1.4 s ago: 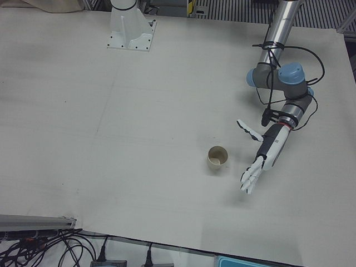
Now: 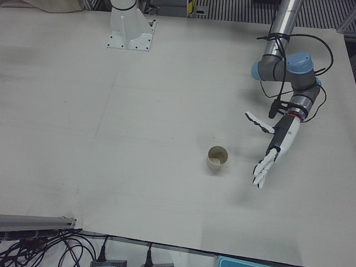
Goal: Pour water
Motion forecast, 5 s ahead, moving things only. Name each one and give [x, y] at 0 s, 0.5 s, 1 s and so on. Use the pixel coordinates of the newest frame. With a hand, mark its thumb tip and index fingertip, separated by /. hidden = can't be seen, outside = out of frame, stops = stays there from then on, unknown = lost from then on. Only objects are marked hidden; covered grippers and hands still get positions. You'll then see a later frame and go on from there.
beige cup: [217, 157] [216, 157] [214, 157] [213, 157] [213, 157] [211, 157] [206, 155] [203, 154] [204, 154] [203, 151] [201, 146]
white five-fingered robot hand: [246, 113]/[254, 175] [231, 119]/[234, 178] [215, 126]/[214, 181] [207, 134]/[206, 184] [205, 142]/[205, 187] [204, 144]/[204, 187] [199, 140]/[196, 177] [198, 139]/[191, 168] [200, 143]/[195, 164] [200, 141]/[194, 159] [197, 135]/[191, 154]

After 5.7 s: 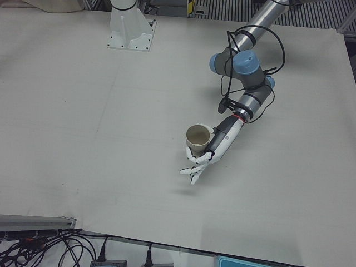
beige cup: [198, 139] [204, 139] [209, 139] [210, 139] [187, 132] [165, 125] [138, 117] [101, 103] [64, 90] [56, 87] [91, 105]
white five-fingered robot hand: [194, 127]/[187, 147] [199, 127]/[193, 148] [204, 128]/[198, 149] [205, 127]/[199, 148] [184, 121]/[176, 140] [162, 114]/[152, 133] [137, 106]/[125, 123] [102, 93]/[88, 109] [66, 81]/[51, 95] [58, 77]/[42, 91] [92, 95]/[77, 110]

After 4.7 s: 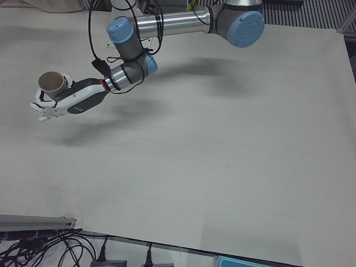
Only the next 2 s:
beige cup: [54, 86] [115, 119] [151, 130] [185, 139] [233, 149]
white five-fingered robot hand: [56, 76]/[40, 90] [116, 108]/[102, 124] [150, 118]/[139, 136] [182, 126]/[173, 146] [224, 138]/[221, 157]

